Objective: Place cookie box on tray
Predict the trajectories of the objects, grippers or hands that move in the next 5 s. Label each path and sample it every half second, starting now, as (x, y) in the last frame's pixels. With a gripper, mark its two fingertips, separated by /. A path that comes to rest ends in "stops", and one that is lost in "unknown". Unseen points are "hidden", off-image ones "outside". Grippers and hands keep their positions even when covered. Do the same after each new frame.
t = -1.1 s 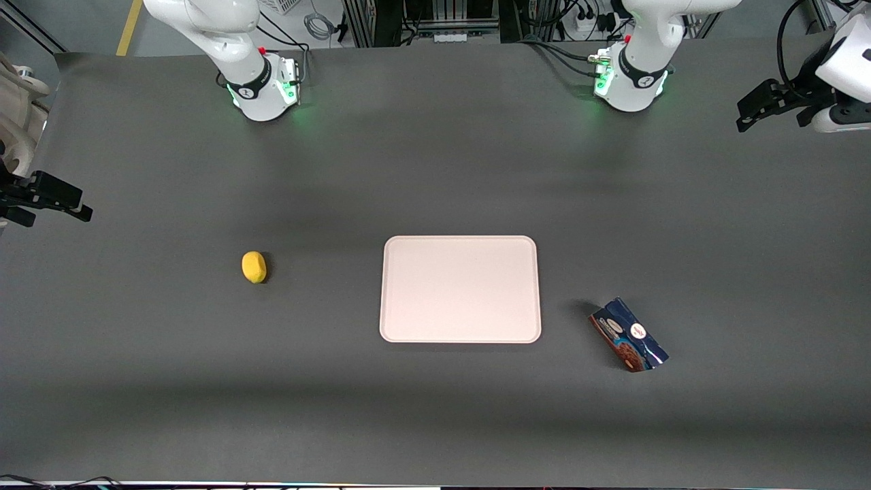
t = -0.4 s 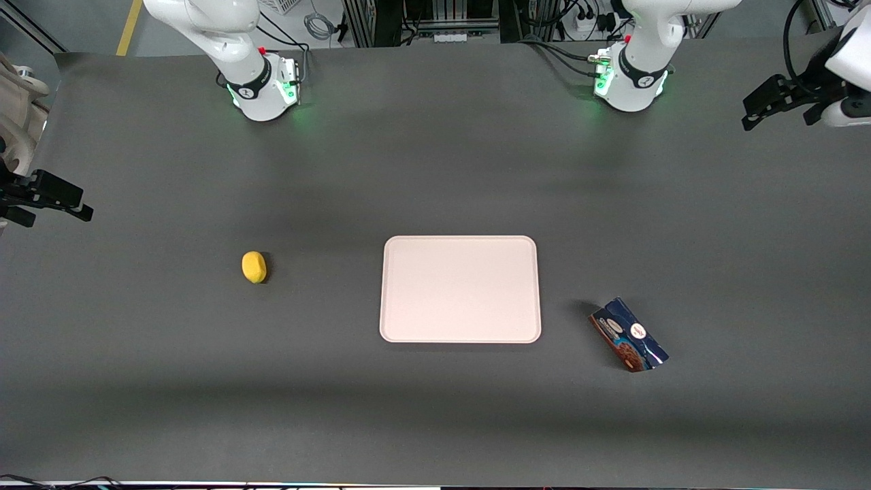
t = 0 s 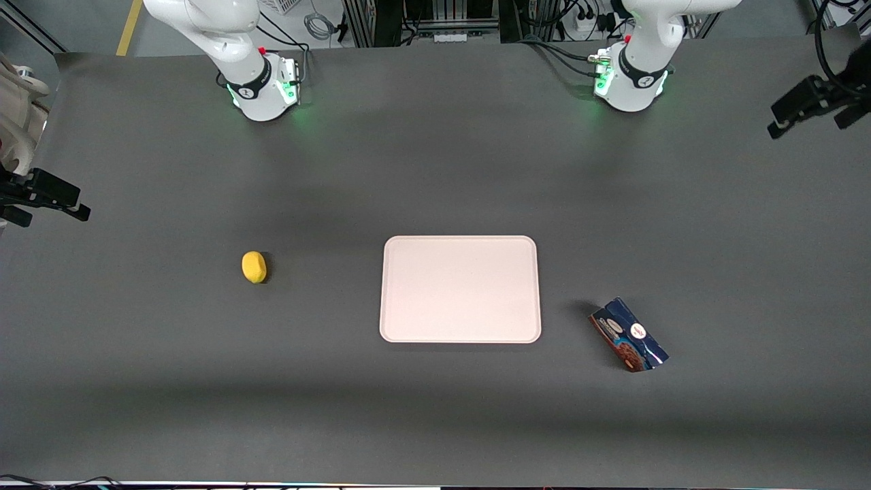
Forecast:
blue cookie box: (629, 335) (629, 335) (629, 335) (629, 335) (628, 335) (636, 332) (683, 301) (676, 224) (562, 223) (533, 269) (521, 279)
left gripper: (87, 219)/(90, 210) (87, 219)/(90, 210) (101, 219)/(103, 210) (118, 220)/(121, 211) stops
right gripper: (769, 128)/(773, 137) (721, 248)/(728, 259) (668, 344)/(678, 358) (634, 363)/(643, 375) (615, 343)/(624, 356) (626, 332)/(634, 342) (676, 301)/(683, 312) (674, 214)/(680, 224) (559, 217)/(571, 221) (525, 266)/(542, 267) (512, 275)/(531, 276)

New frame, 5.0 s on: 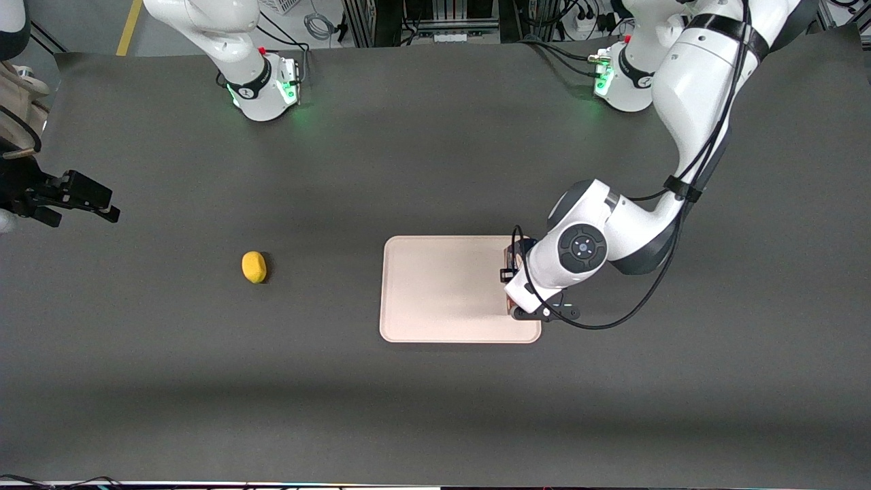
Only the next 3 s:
right gripper: (512, 275)/(531, 276) (510, 275)/(535, 276) (544, 259)/(568, 262) (631, 216)/(646, 221) (738, 161)/(744, 171) (742, 146)/(746, 157) (736, 143)/(740, 153)

